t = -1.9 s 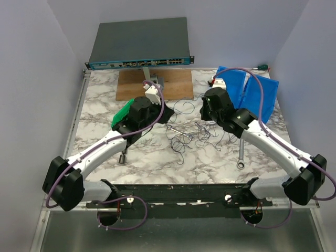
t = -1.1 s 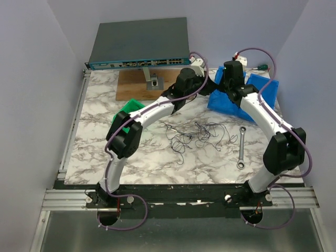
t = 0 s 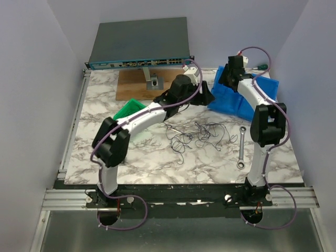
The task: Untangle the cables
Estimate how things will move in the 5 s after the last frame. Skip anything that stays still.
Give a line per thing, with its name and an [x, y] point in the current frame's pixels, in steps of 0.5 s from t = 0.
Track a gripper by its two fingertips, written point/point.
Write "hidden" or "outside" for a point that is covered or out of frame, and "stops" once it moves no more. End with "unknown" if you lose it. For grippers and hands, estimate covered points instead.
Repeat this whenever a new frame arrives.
thin purple cable: [213, 134] [213, 134] [213, 134] [211, 136] [200, 144] [192, 149] [193, 147] [194, 146] [194, 146] [196, 142] [205, 128]
thin purple cable: [195, 137] [195, 137] [195, 137] [194, 138] [190, 146] [186, 149] [187, 148] stops
thin black cable: [176, 137] [176, 137] [176, 137] [176, 137] [175, 140] [175, 143] stops
thin blue cable: [181, 145] [181, 145] [181, 145] [182, 146] [184, 151] stops
robot's left gripper: [203, 97]/[214, 98] [172, 124]/[187, 130] [162, 133]/[177, 141] [161, 132]/[176, 142] [163, 131]/[177, 142] [164, 133]/[178, 144] [170, 134]/[184, 145] [161, 133]/[176, 143] [157, 130]/[173, 139] [157, 131]/[173, 140] [167, 125]/[181, 137]
robot's right gripper: [222, 82]/[231, 85] [217, 103]/[233, 108] [212, 131]/[227, 136] [207, 136]/[218, 139] [202, 137]/[202, 137] [182, 138]/[189, 138] [204, 131]/[220, 135] [210, 132]/[223, 142] [212, 126]/[218, 136] [212, 125]/[212, 125] [210, 98]/[210, 98]

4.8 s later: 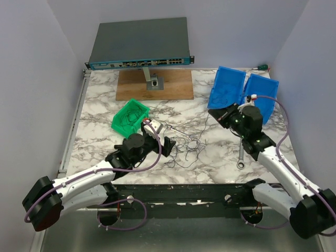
thin purple cable: [198, 136] [216, 115] [234, 95] [243, 87] [246, 87] [255, 86] [255, 97] [256, 101] stops
robot's left gripper: [161, 131]/[176, 141] [183, 109]/[198, 122] [172, 116]/[188, 128] [159, 131]/[174, 141] [159, 128]/[175, 138] [159, 128]/[175, 138] [159, 128]/[175, 138] [158, 128]/[174, 138] [162, 131]/[178, 141] [163, 138]/[177, 149] [160, 137]/[174, 148]
robot's right gripper: [210, 111]/[210, 111] [214, 86]/[214, 86] [236, 74]/[236, 74] [256, 77]/[256, 77] [267, 65]/[267, 65] [272, 67]/[272, 67] [272, 74]/[272, 74] [252, 85]/[264, 93] [230, 90]/[243, 97] [193, 138]/[203, 136] [191, 141]/[192, 141]

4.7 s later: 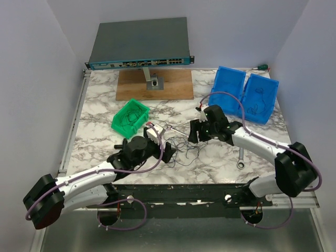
thin purple cable: [189, 145] [186, 140] [183, 134] [182, 126] [183, 118] [193, 110] [250, 111] [265, 113] hidden [234, 94] [244, 83]
thin black cable: [175, 144] [174, 139] [173, 134] [173, 128] [173, 123] [172, 131] [157, 136] [154, 135] [155, 136] [158, 137] [159, 138]
thin blue cable: [184, 153] [180, 149] [176, 145] [175, 143] [176, 143] [172, 147] [165, 144] [162, 143] [164, 143] stops
robot's left gripper: [162, 139]/[176, 149] [159, 137]/[173, 148] [159, 136]/[173, 147] [160, 136]/[174, 147] [167, 132]/[181, 143] [177, 125]/[177, 126] [150, 123]/[150, 123] [139, 127]/[139, 127] [147, 125]/[147, 125] [155, 126]/[155, 126] [157, 126]/[157, 126]
robot's right gripper: [189, 139]/[198, 137] [190, 139]/[190, 139] [186, 122]/[186, 122] [184, 108]/[184, 108] [184, 102]/[184, 102] [209, 90]/[209, 90] [273, 96]/[273, 96] [301, 92]/[301, 92] [271, 78]/[271, 78] [228, 71]/[228, 71] [257, 54]/[257, 54]

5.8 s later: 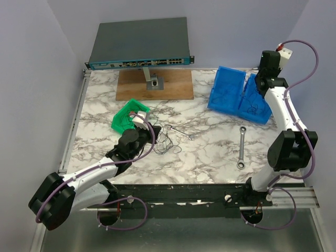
thin purple cable: [252, 100] [259, 94] [256, 105] stops
thin black cable: [160, 138] [161, 138] [161, 138] [162, 138] [164, 138] [161, 138] [164, 145] [165, 153] [167, 157] [170, 159] [156, 153]
thin blue cable: [166, 144] [167, 145] [167, 145] [168, 145] [170, 145] [167, 145] [170, 150] [174, 162] [174, 166] [175, 166] [175, 154]
robot's left gripper: [160, 127]/[160, 127] [162, 128]/[162, 128] [162, 127]/[162, 127] [164, 128]/[164, 128] [166, 127]/[166, 127] [167, 122]/[167, 122] [170, 126]/[170, 126] [173, 136]/[173, 136] [177, 143]/[177, 143] [181, 144]/[181, 144] [163, 131]/[163, 131]
robot's right gripper: [266, 77]/[266, 77] [275, 70]/[275, 70] [256, 83]/[271, 92] [246, 86]/[263, 94] [197, 110]/[208, 109] [174, 149]/[180, 138] [180, 142]/[187, 129] [182, 136]/[191, 125] [174, 151]/[179, 137] [168, 153]/[169, 146] [182, 131]/[182, 131]

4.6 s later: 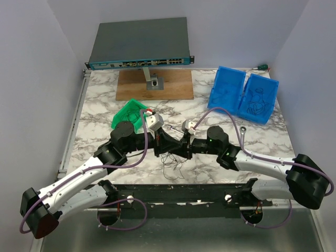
thin black cable: [170, 159] [152, 151] [118, 142] [136, 141] [128, 122] [130, 115] [134, 114] [135, 115] [135, 117] stops
thin blue cable: [175, 165] [175, 151] [198, 139] [202, 137] [200, 139] stops
robot's left gripper: [181, 144]/[181, 144] [150, 125]/[150, 125] [109, 127]/[109, 127] [120, 123]/[120, 123] [111, 96]/[111, 96] [115, 96]/[115, 96] [125, 114]/[125, 113] [123, 120]/[125, 119] [115, 116]/[125, 108] [111, 118]/[126, 107] [137, 123]/[154, 119]
robot's right gripper: [169, 150]/[169, 150] [193, 125]/[193, 125] [219, 122]/[219, 122] [216, 118]/[216, 118] [209, 123]/[209, 123] [207, 123]/[207, 123] [209, 122]/[209, 122] [210, 122]/[210, 122] [208, 124]/[208, 124] [206, 124]/[206, 124] [206, 124]/[206, 124]

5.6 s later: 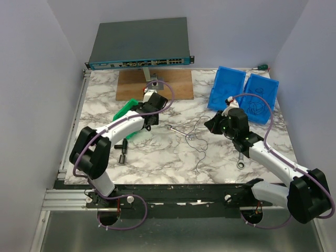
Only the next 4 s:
thin black cable: [135, 118] [133, 118] [131, 118] stops
thin blue cable: [198, 141] [198, 141] [198, 141] [198, 140] [198, 139] [203, 133] [213, 120] [218, 100] [222, 65]
robot's left gripper: [144, 120]/[151, 120] [143, 115]/[143, 115] [132, 113]/[132, 113] [135, 117]/[136, 117] [127, 109]/[140, 108] [127, 111]/[146, 109] [143, 130]/[161, 134] [151, 131]/[167, 139] [152, 130]/[167, 138]
robot's right gripper: [206, 123]/[206, 123] [206, 123]/[206, 123] [206, 123]/[206, 123] [205, 122]/[205, 122] [205, 121]/[205, 121] [212, 110]/[212, 110] [227, 95]/[227, 95] [227, 75]/[227, 75] [233, 46]/[233, 46]

